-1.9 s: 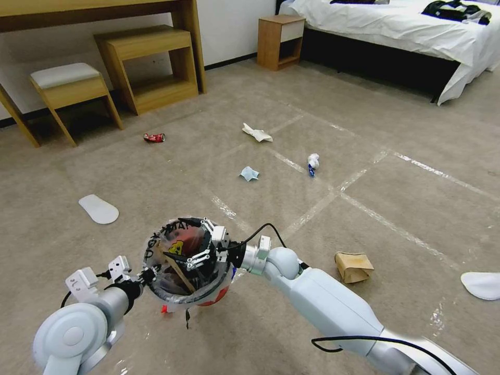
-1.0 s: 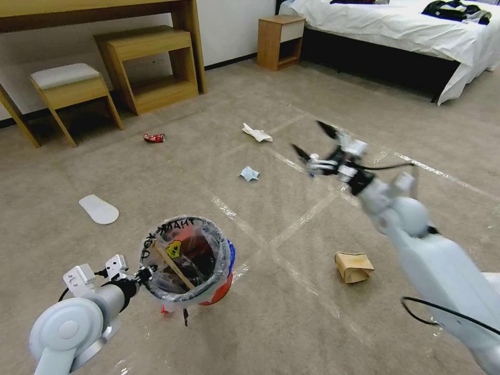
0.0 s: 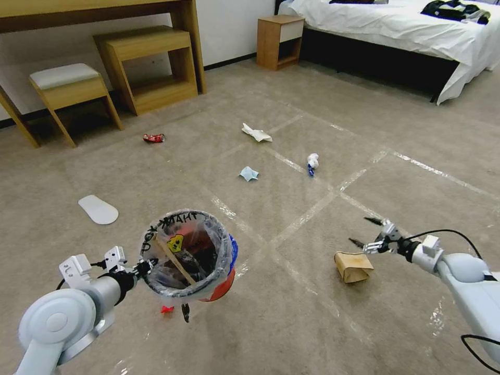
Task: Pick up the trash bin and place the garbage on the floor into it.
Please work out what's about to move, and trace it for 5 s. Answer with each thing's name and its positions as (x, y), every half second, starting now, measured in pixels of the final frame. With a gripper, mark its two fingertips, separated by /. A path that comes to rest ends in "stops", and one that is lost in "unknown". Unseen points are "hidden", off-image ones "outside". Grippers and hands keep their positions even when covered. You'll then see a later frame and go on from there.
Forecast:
trash bin with plastic liner: (189, 256) (189, 259) (190, 260) (191, 262) (191, 264) (195, 266) (199, 268) (202, 269) stops
robot's left gripper: (157, 261)/(157, 261) (157, 264)/(157, 263) (157, 265)/(158, 265) (158, 267)/(158, 267) (159, 269)/(159, 269) (162, 270)/(163, 270) (167, 272)/(167, 272) (172, 275)/(172, 274) stops
robot's right gripper: (369, 216)/(352, 236) (350, 233)/(339, 254) (353, 243)/(339, 261) (351, 244)/(337, 260) (346, 246)/(331, 263) (351, 238)/(337, 256) (350, 256)/(338, 275) (353, 266)/(341, 286) (355, 262)/(342, 281) (350, 260)/(337, 279) (348, 262)/(336, 278)

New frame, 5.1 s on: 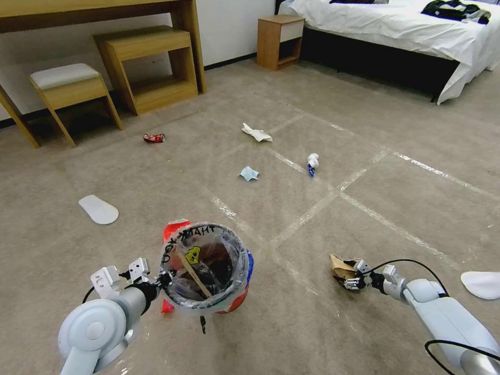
brown paper bag: (346, 270) (344, 267) (341, 263) (340, 261) (342, 232) (321, 186) (265, 186) (216, 206) (197, 244) (200, 257) (216, 275)
robot's left gripper: (175, 273)/(175, 273) (176, 272)/(176, 272) (175, 271)/(175, 271) (174, 271)/(174, 271) (175, 271)/(175, 271) (180, 268)/(180, 268) stops
robot's right gripper: (346, 262)/(336, 277) (339, 263)/(331, 274) (333, 264)/(333, 265) (333, 259)/(333, 259) (334, 242)/(334, 242) (326, 186)/(326, 186) (278, 175)/(278, 175) (211, 210)/(211, 210) (198, 253)/(198, 253) (202, 267)/(202, 267) (203, 253)/(202, 264)

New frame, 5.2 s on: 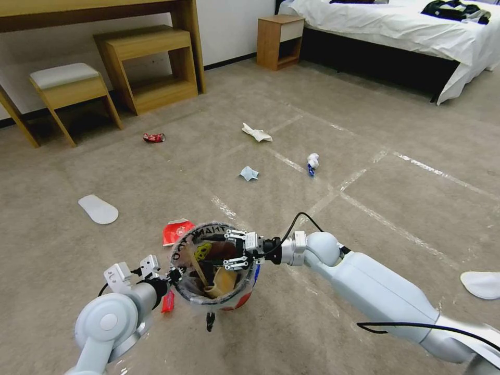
trash bin with plastic liner: (214, 267) (213, 265) (209, 264) (204, 260) (196, 257) (191, 255) (186, 254) stops
brown paper bag: (222, 282) (220, 281) (216, 277) (212, 272) (206, 270) (200, 269) (195, 268) stops
robot's left gripper: (185, 269)/(185, 269) (184, 269)/(184, 269) (180, 267)/(181, 267) (175, 263)/(176, 263) (166, 261)/(166, 261) (163, 261)/(163, 260) (155, 260)/(155, 259) (151, 259)/(151, 259) stops
robot's right gripper: (205, 239)/(203, 261) (211, 216)/(207, 256) (274, 127)/(254, 158) (374, 143)/(340, 154) (411, 196)/(371, 199) (414, 218)/(371, 219) (407, 224)/(364, 225) (402, 225)/(359, 227) (401, 226)/(359, 228) (397, 227)/(356, 230) (393, 226)/(353, 229)

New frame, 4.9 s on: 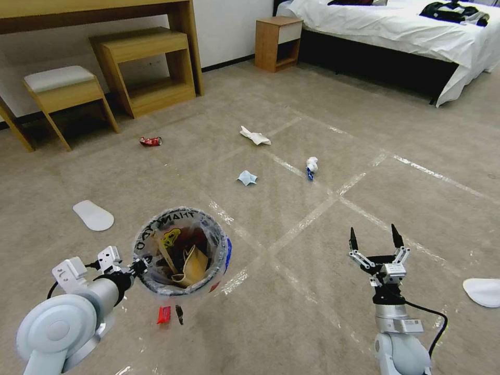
robot's right gripper: (394, 227)/(353, 230) (392, 226)/(352, 229) (390, 225)/(350, 228) (386, 225)/(347, 229) (383, 226)/(344, 230) (382, 226)/(344, 230) (382, 226)/(343, 231) (383, 226)/(344, 230) (383, 226)/(344, 231) (379, 226)/(341, 230) (385, 221)/(346, 224)

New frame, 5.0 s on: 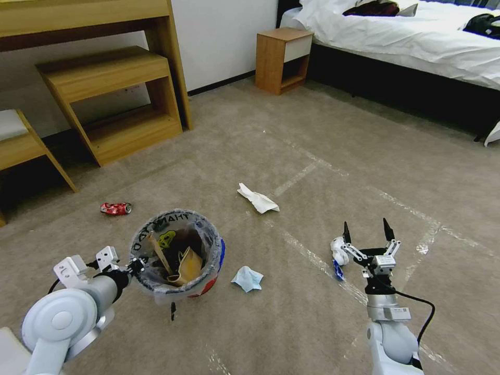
trash bin with plastic liner: (177, 255) (176, 254) (170, 253) (166, 253) (164, 255) (165, 257) (168, 258) (172, 259) stops
brown paper bag: (187, 267) (187, 266) (181, 264) (177, 264) (175, 266) (176, 268) (178, 270) (182, 270) stops
robot's left gripper: (147, 260)/(147, 259) (146, 258)/(146, 258) (141, 258)/(141, 258) (137, 258)/(137, 258) (134, 260)/(134, 259) (134, 262)/(134, 262) (137, 263)/(137, 263) (141, 262)/(141, 262) stops
robot's right gripper: (385, 221)/(346, 224) (387, 210)/(349, 215) (336, 185)/(312, 208) (281, 211)/(276, 243) (262, 232)/(267, 263) (262, 255)/(270, 284) (271, 270)/(280, 300) (282, 257)/(287, 285) (272, 242)/(270, 268) (259, 243)/(256, 269) (255, 251)/(252, 277)

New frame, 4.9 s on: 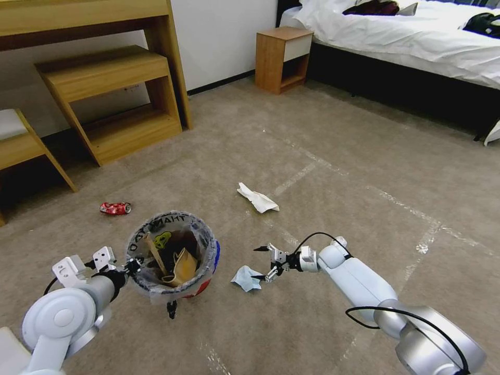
robot's right gripper: (256, 249)/(253, 276) (254, 255)/(250, 280) (254, 258)/(249, 282) (254, 259)/(248, 282) (250, 262)/(244, 279) (248, 265)/(247, 268) (248, 268)/(247, 268) (249, 263)/(247, 268) (254, 261)/(247, 278) (256, 263)/(246, 283) (254, 263)/(243, 283)

